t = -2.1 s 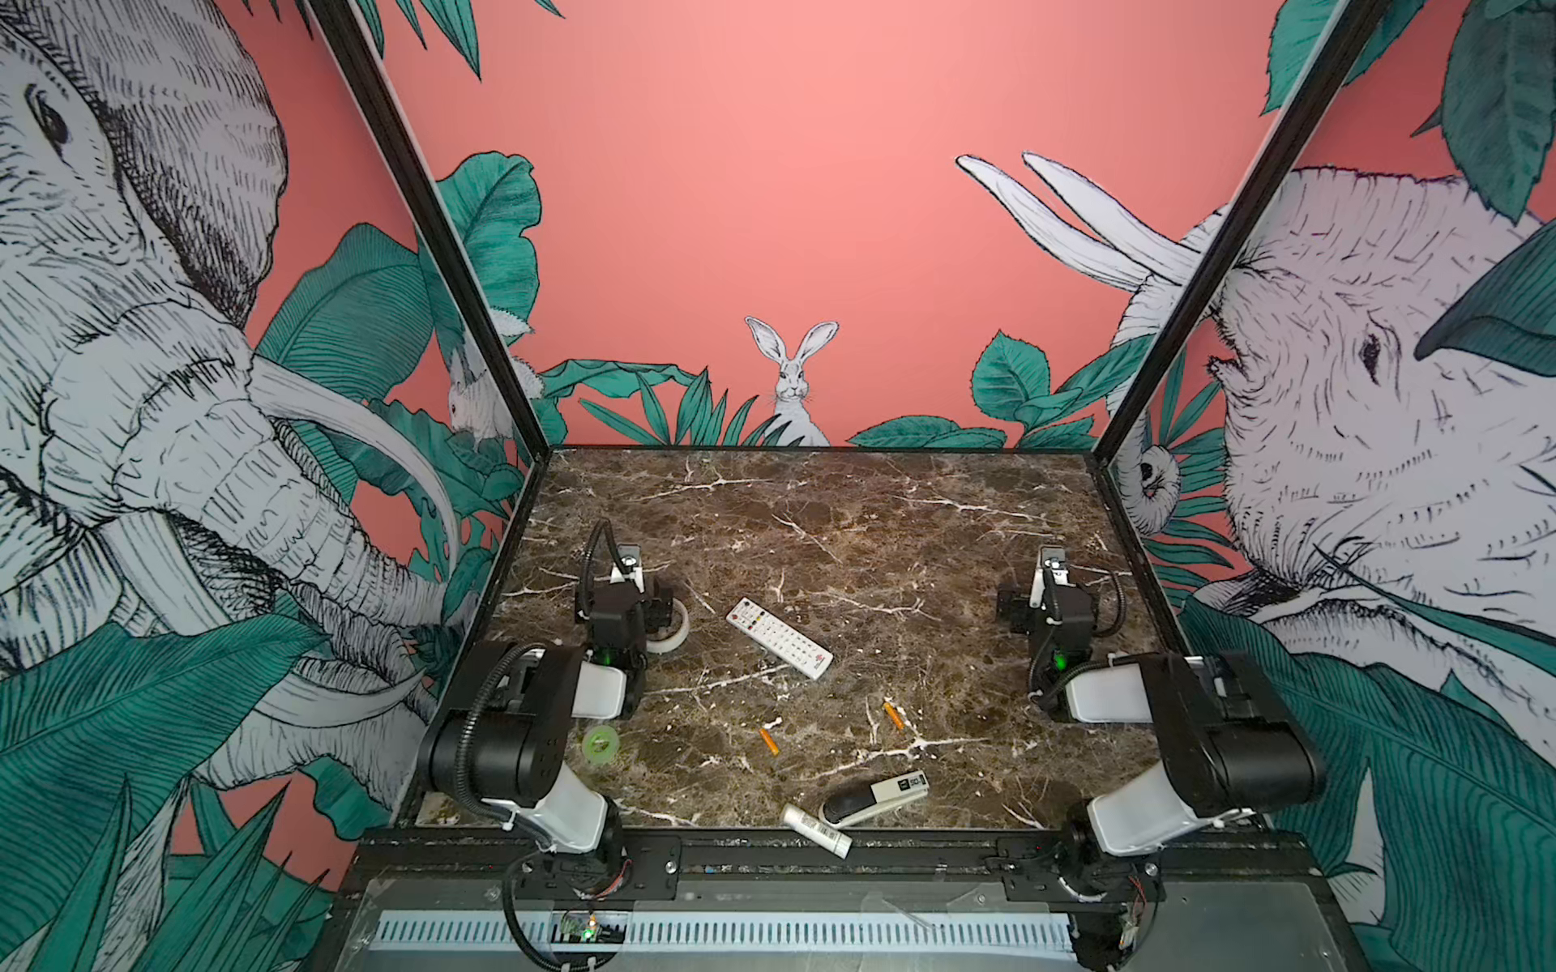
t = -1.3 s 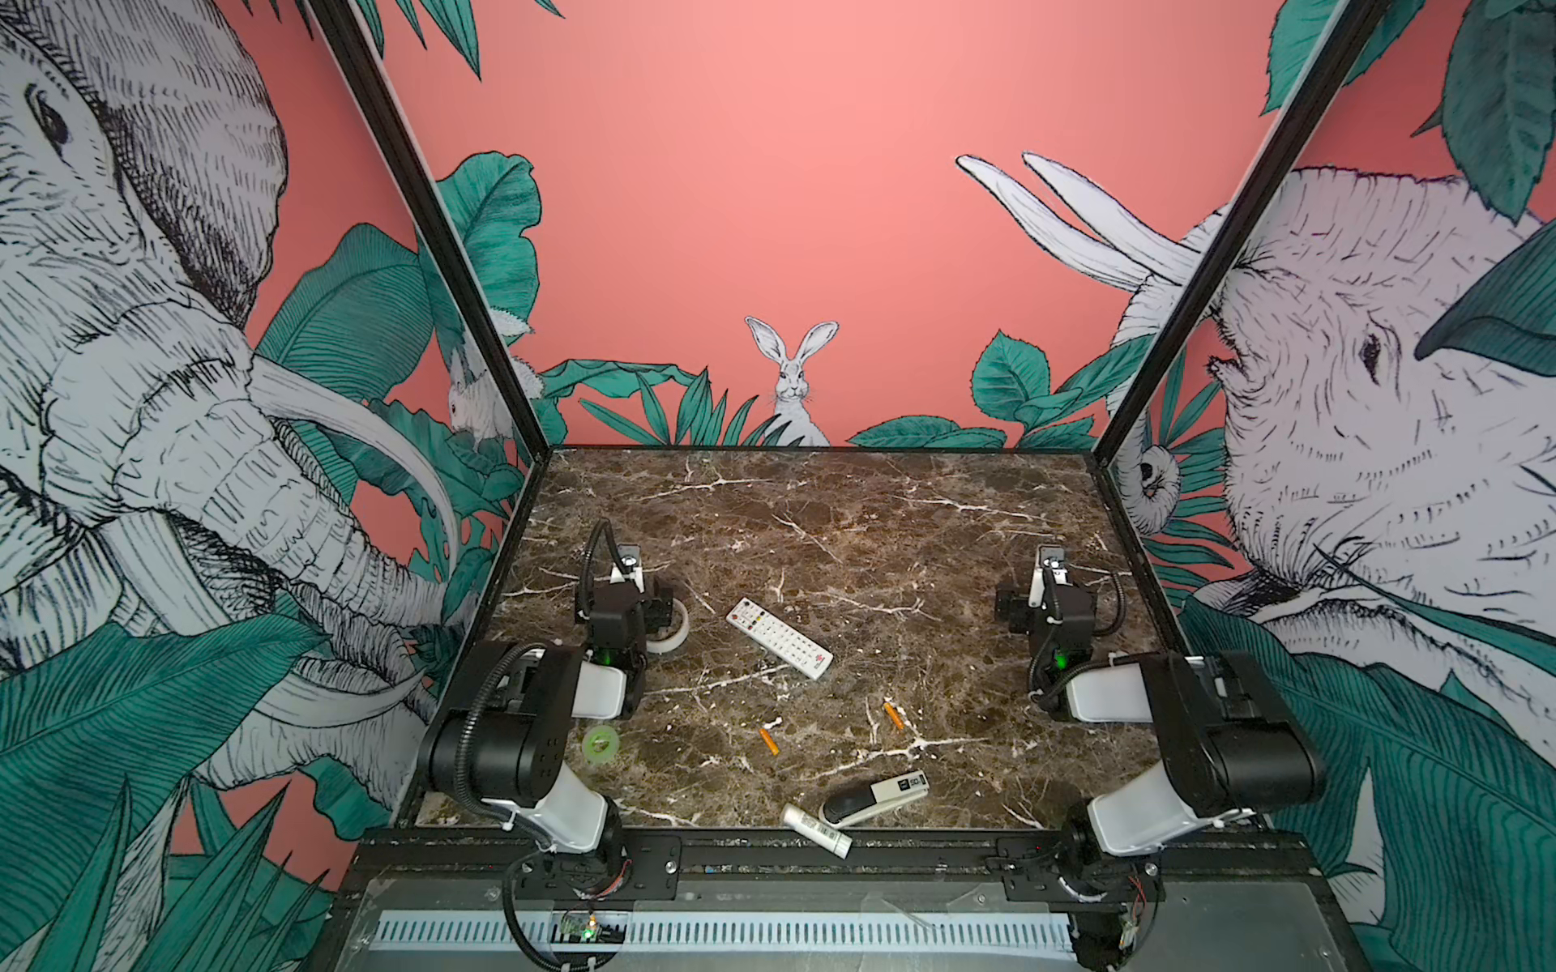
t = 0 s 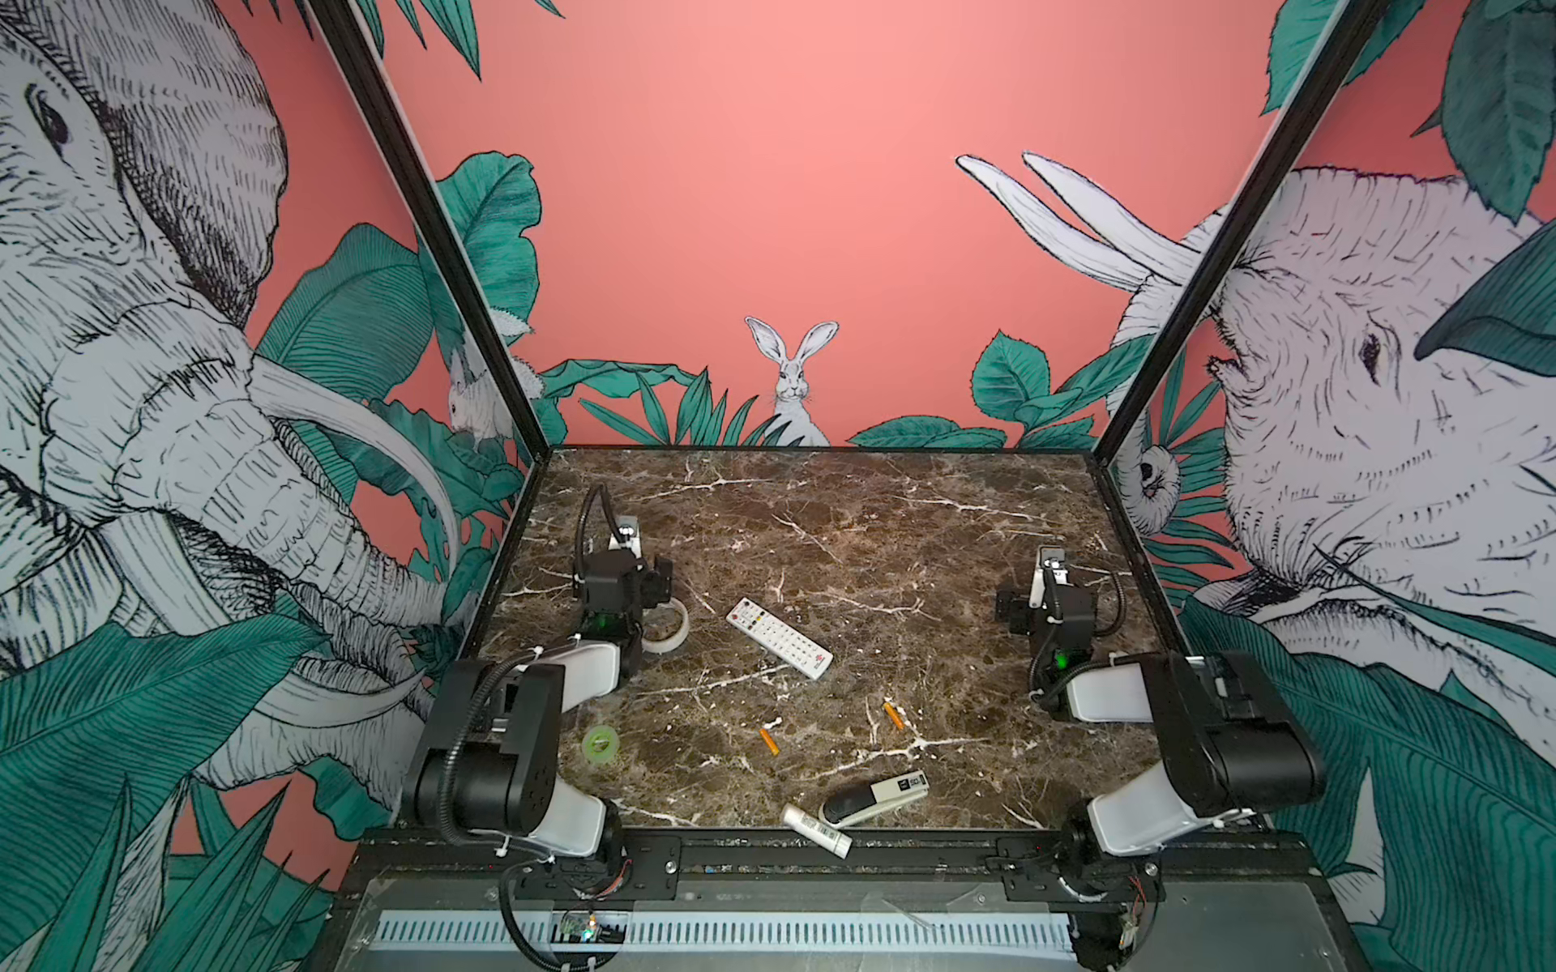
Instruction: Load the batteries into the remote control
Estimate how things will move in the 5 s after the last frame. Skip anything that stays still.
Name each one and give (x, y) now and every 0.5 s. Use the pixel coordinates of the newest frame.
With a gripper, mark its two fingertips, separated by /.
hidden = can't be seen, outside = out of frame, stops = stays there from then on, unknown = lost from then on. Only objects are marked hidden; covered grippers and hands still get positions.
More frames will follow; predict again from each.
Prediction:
white remote control: (778, 637) (778, 637) (778, 637) (778, 637) (778, 637) (780, 637) (813, 607) (838, 604) (824, 605) (804, 605) (794, 599)
robot's left gripper: (594, 558)/(652, 558) (574, 557)/(637, 550) (573, 586)/(641, 577) (648, 588)/(709, 597) (657, 588)/(717, 603) (665, 595)/(723, 608) (705, 604)/(751, 617) (751, 588)/(788, 606) (761, 587)/(794, 606) (766, 578)/(797, 599) (783, 562)/(804, 593)
robot's right gripper: (1009, 577)/(1069, 583) (994, 563)/(1054, 562) (859, 600)/(903, 565) (789, 659)/(820, 614) (786, 671)/(817, 630) (792, 663)/(811, 640) (825, 649)/(844, 634) (847, 639)/(867, 628) (839, 660)/(856, 649) (814, 644)/(826, 634) (810, 640)/(814, 626)

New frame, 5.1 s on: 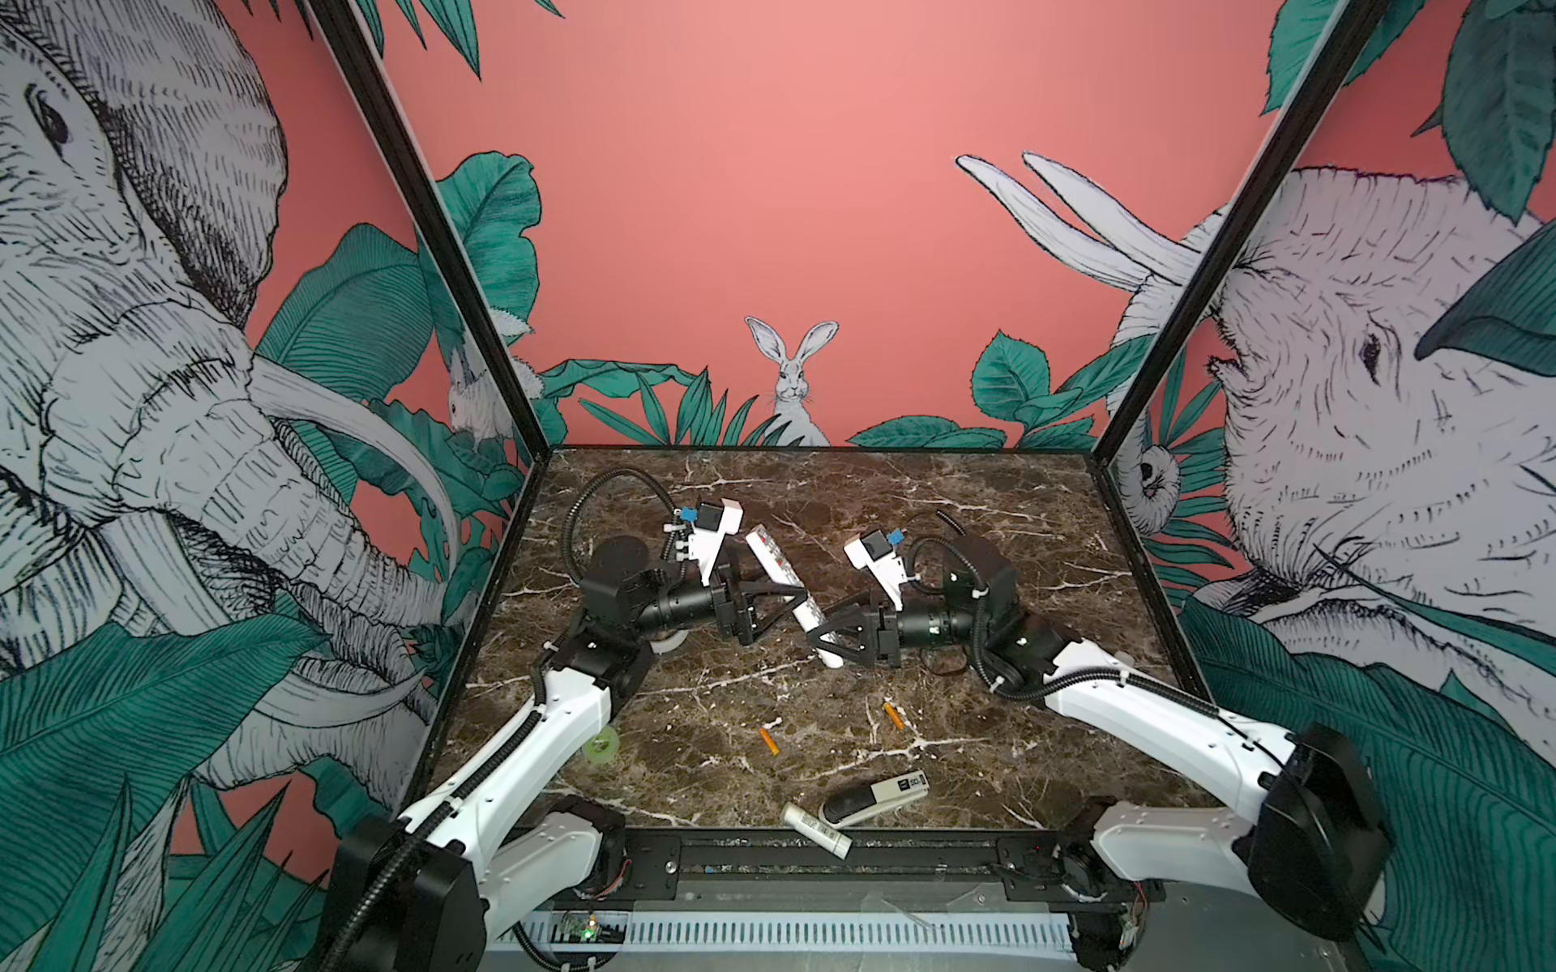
white remote control: (793, 598) (793, 604) (793, 604) (791, 596) (785, 593) (801, 585) (806, 596) (809, 607) (804, 604) (788, 606) (768, 618)
white battery cover: hidden hidden hidden hidden (802, 625) (814, 623) (820, 640) (823, 653) (819, 648) (805, 642) (786, 646)
robot's left gripper: (786, 560)/(805, 593) (796, 556)/(803, 588) (800, 568)/(805, 588) (791, 563)/(805, 573) (785, 566)/(801, 574) (789, 565)/(809, 579) (803, 560)/(814, 585) (813, 561)/(814, 576) (815, 572)/(816, 578) (786, 575)/(792, 578) (758, 596)/(766, 597)
robot's right gripper: (810, 642)/(812, 628) (813, 654)/(810, 639) (811, 658)/(808, 640) (792, 649)/(812, 624) (793, 635)/(803, 624) (800, 635)/(808, 628) (816, 645)/(818, 639) (820, 662)/(820, 656) (823, 664)/(823, 650) (831, 640)/(865, 626) (803, 639)/(844, 645)

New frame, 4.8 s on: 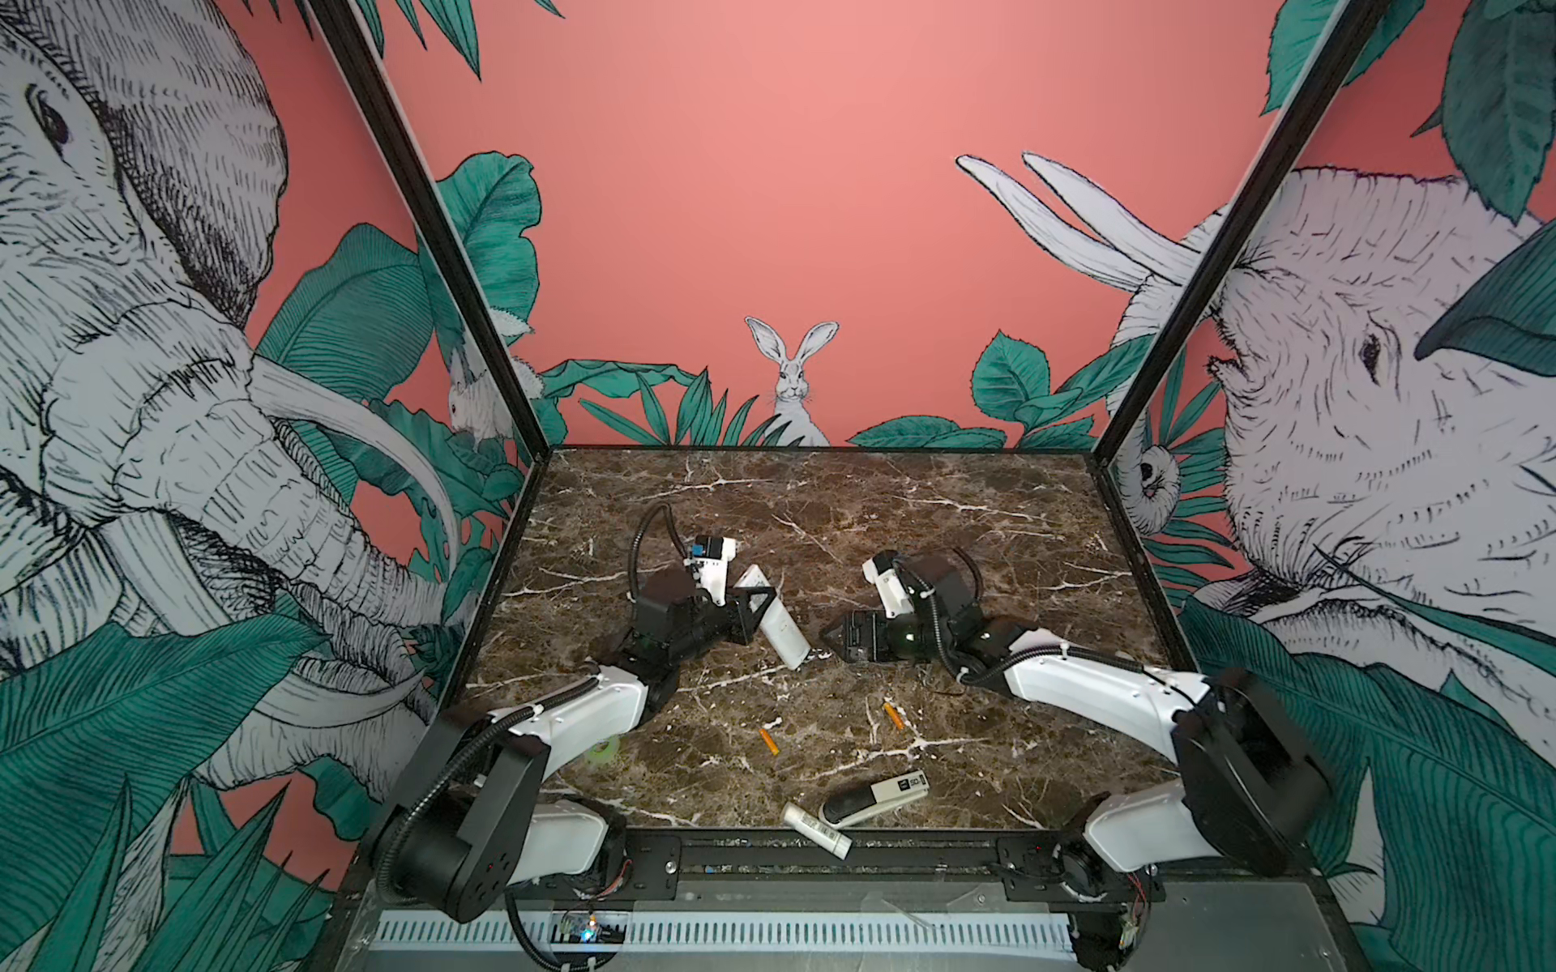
white remote control: (773, 617) (761, 620) (756, 620) (749, 616) (744, 610) (759, 612) (759, 615) (744, 625) (732, 629) (722, 632) (712, 629)
white battery cover: (790, 646) (780, 646) (776, 646) (769, 642) (763, 637) (771, 642) (773, 644) (763, 651) (754, 654) (746, 654) (737, 654)
robot's left gripper: (767, 591)/(775, 591) (750, 596)/(758, 596) (745, 596)/(753, 596) (743, 595)/(751, 595) (740, 587)/(749, 587) (758, 590)/(766, 592) (755, 593)/(763, 594) (732, 605)/(740, 604) (716, 611)/(725, 610) (708, 614)/(717, 612) (699, 614)/(708, 612)
robot's right gripper: (820, 635)/(861, 636) (777, 638)/(811, 648) (767, 623)/(792, 635) (764, 623)/(785, 634) (757, 619)/(782, 623) (774, 640)/(799, 639) (785, 654)/(813, 652) (764, 629)/(792, 637) (748, 630)/(771, 641) (738, 637)/(759, 648) (727, 636)/(755, 642)

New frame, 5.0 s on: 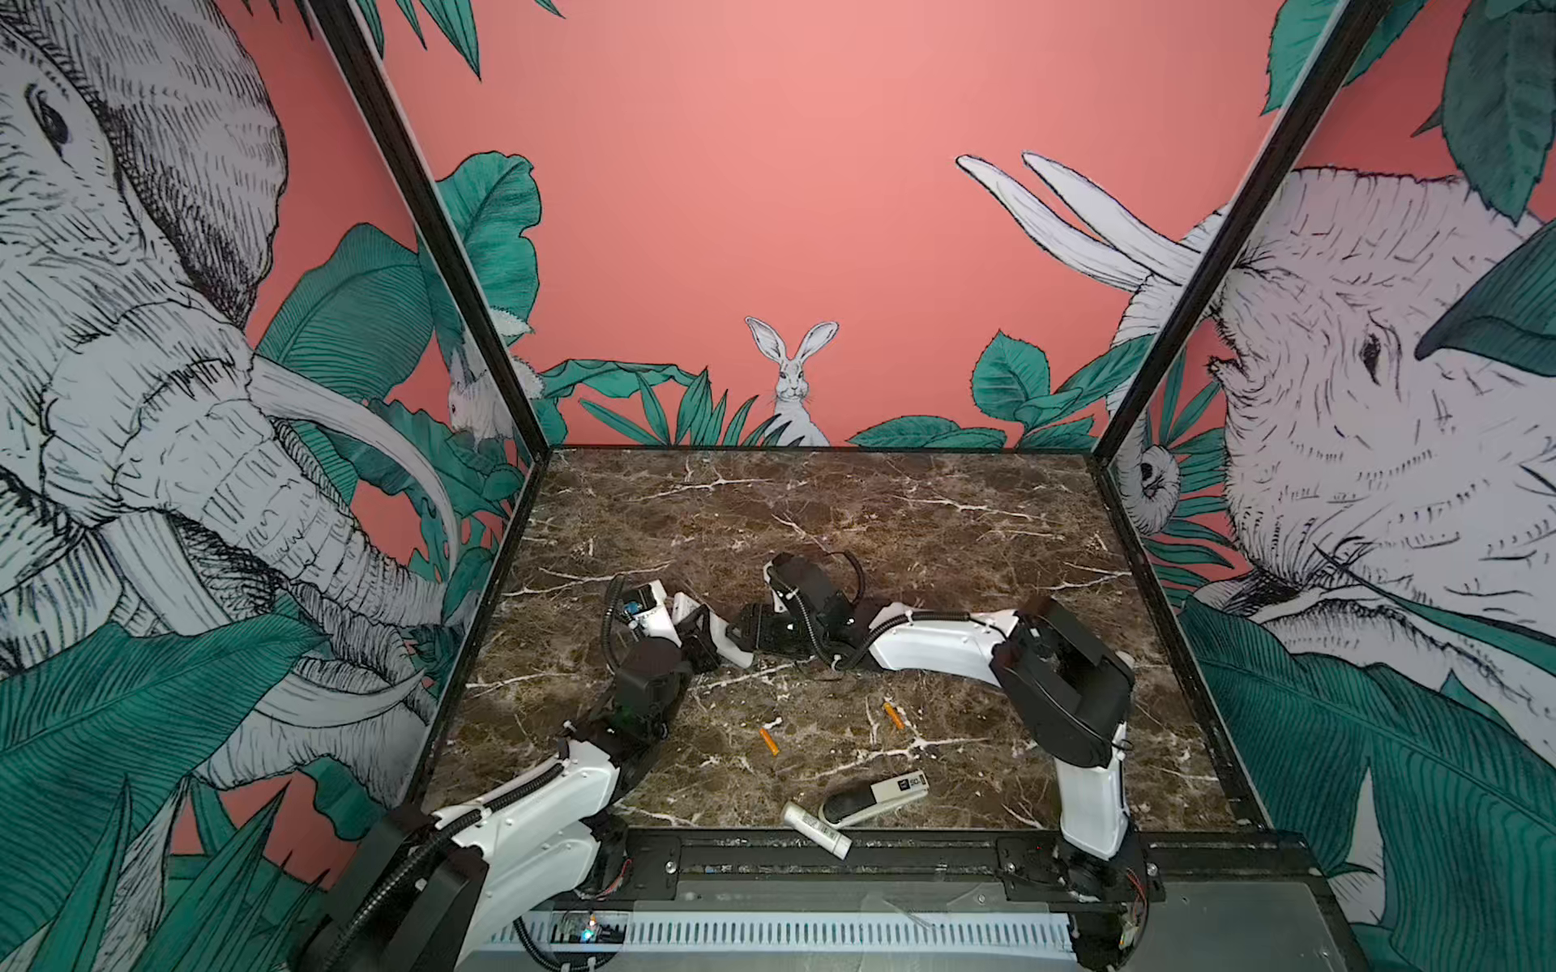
white remote control: (712, 629) (717, 632) (720, 632) (720, 632) (722, 632) (722, 631) (722, 628) (741, 616) (752, 610) (758, 615) (765, 625)
white battery cover: (737, 654) (742, 656) (751, 656) hidden hidden (805, 661) stops
robot's left gripper: (699, 614)/(708, 611) (705, 614)/(714, 612) (705, 613)/(715, 612) (706, 613)/(715, 612) (706, 613)/(716, 611) (706, 612)/(716, 610) (713, 599)/(723, 600) (740, 589)/(748, 592) stops
robot's right gripper: (727, 636)/(755, 642) (736, 635)/(765, 634) (743, 634)/(773, 630) (749, 632)/(781, 626) (747, 626)/(777, 618) (767, 630)/(798, 623) (839, 676)/(881, 659) (885, 715)/(924, 696) (895, 729)/(918, 719) (892, 730)/(904, 724) (891, 722)/(894, 720)

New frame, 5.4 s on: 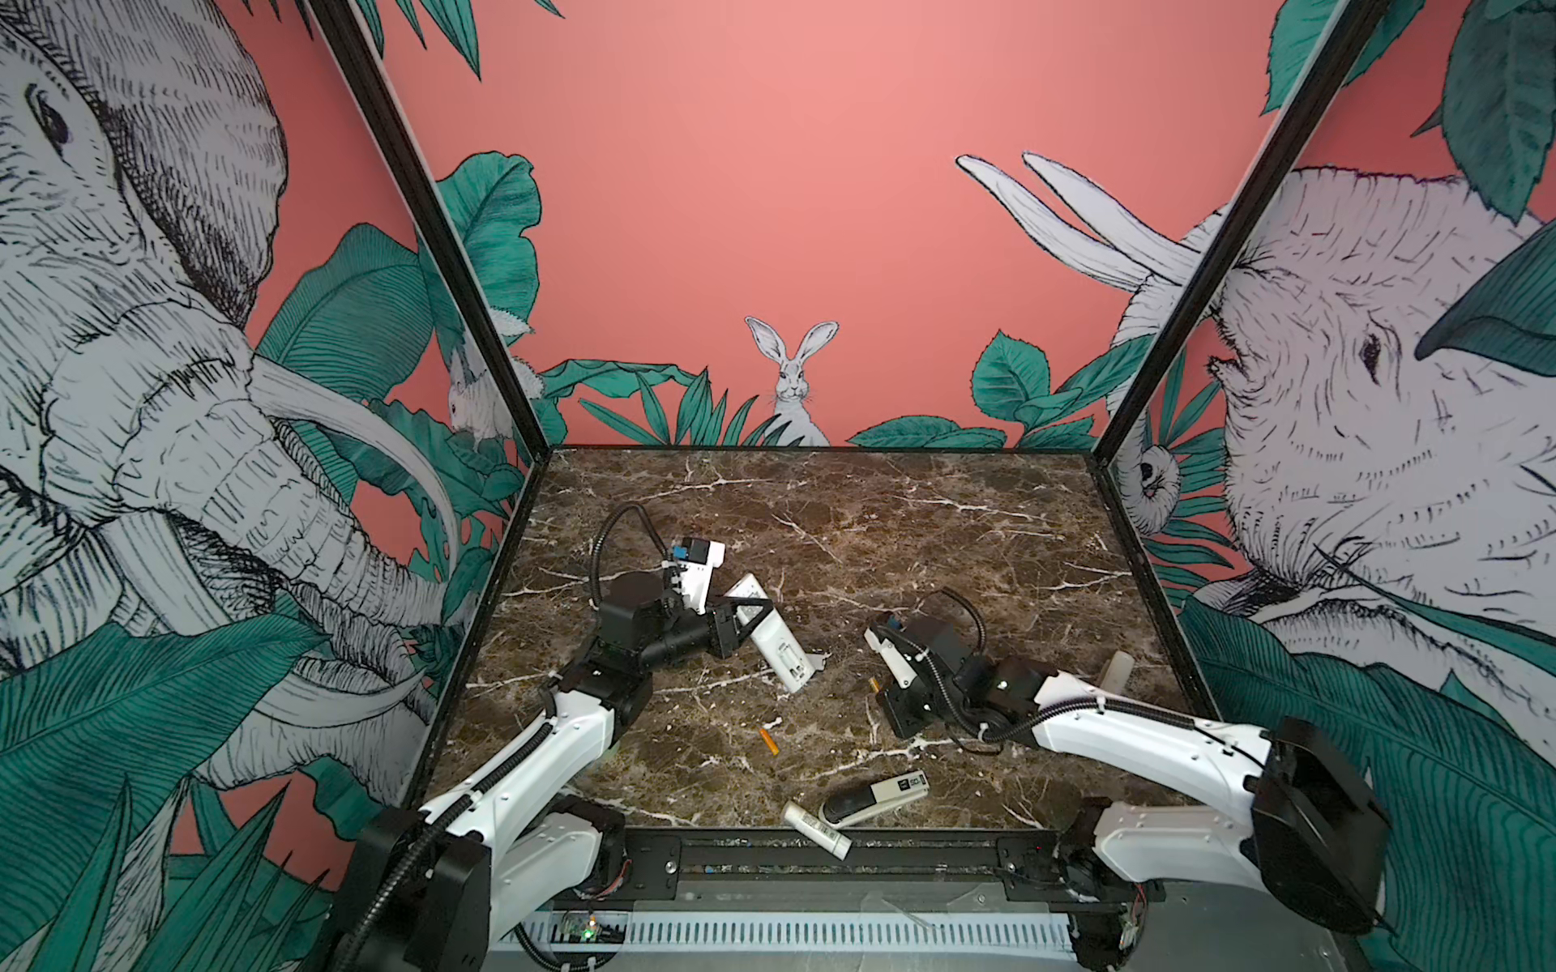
orange battery: (875, 688) (845, 676) (825, 670) (810, 665) (810, 661) (810, 660) (813, 670) (808, 675) (800, 672) stops
robot's right gripper: (878, 700)/(880, 699) (843, 688)/(845, 686) (823, 692)/(825, 690) (816, 682)/(819, 679) (819, 679)/(823, 677) (815, 671)/(821, 667) (817, 668)/(830, 660) (819, 670)/(834, 660) (806, 681)/(818, 672) (803, 684)/(811, 678) (806, 685)/(810, 682)

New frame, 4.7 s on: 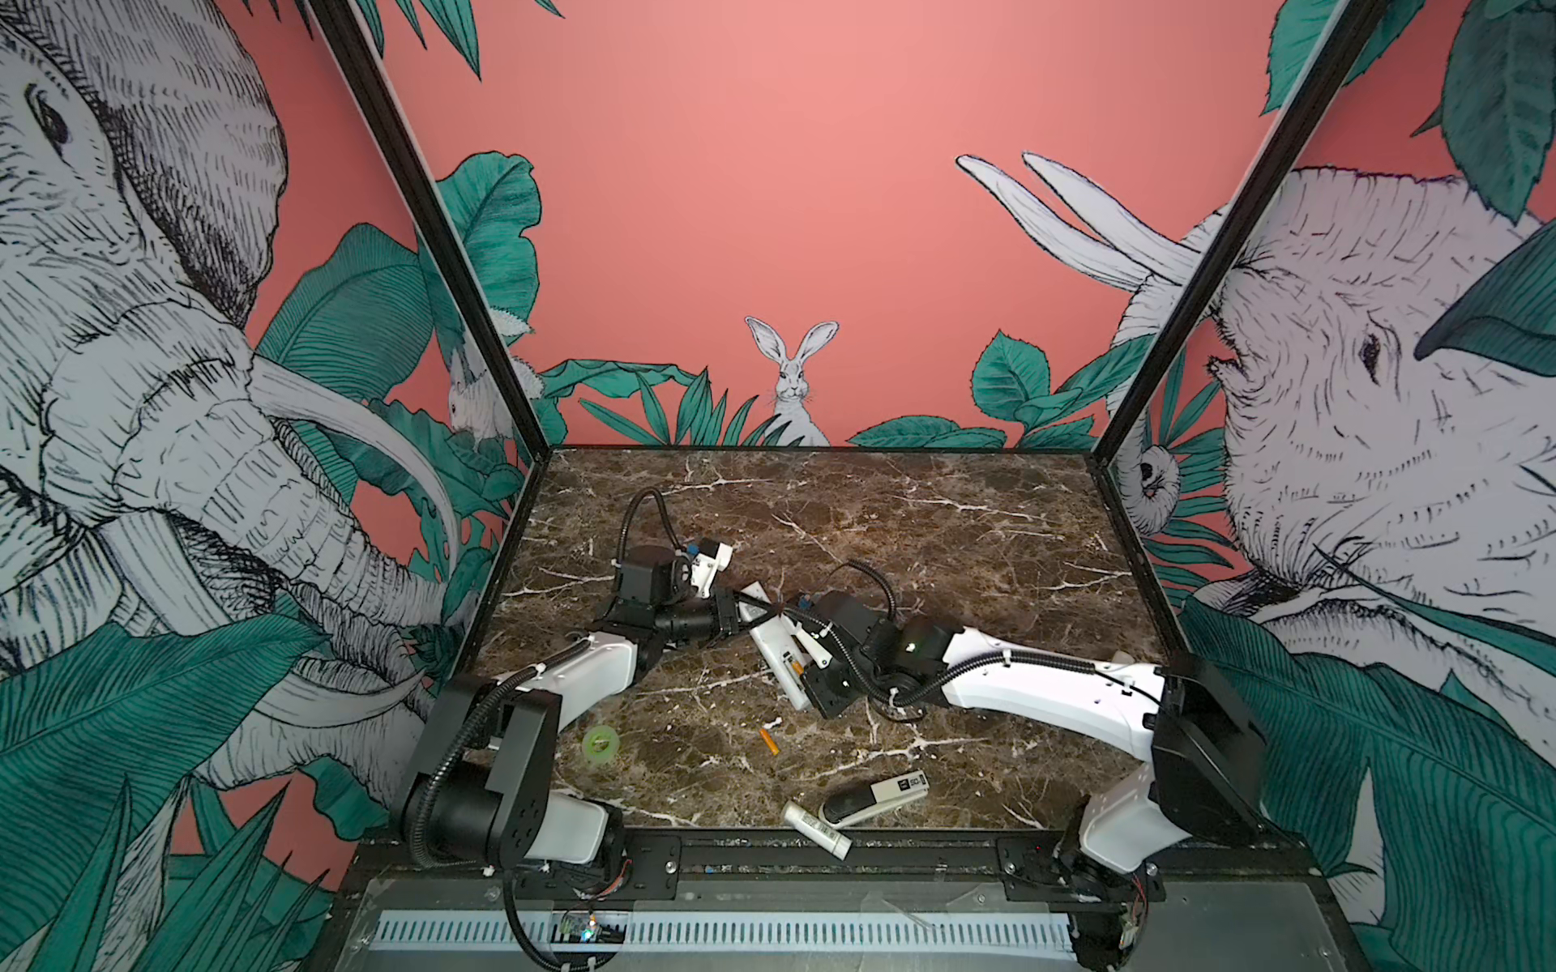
robot's right gripper: (805, 686)/(811, 681) (804, 684)/(807, 682) (798, 680)/(801, 678) (796, 678)/(798, 676) (791, 676)/(794, 674) (788, 672)/(790, 671) (785, 664)/(787, 662) (782, 662)/(785, 660) (804, 657)/(812, 652) (802, 679)/(828, 657) (792, 682)/(815, 662)

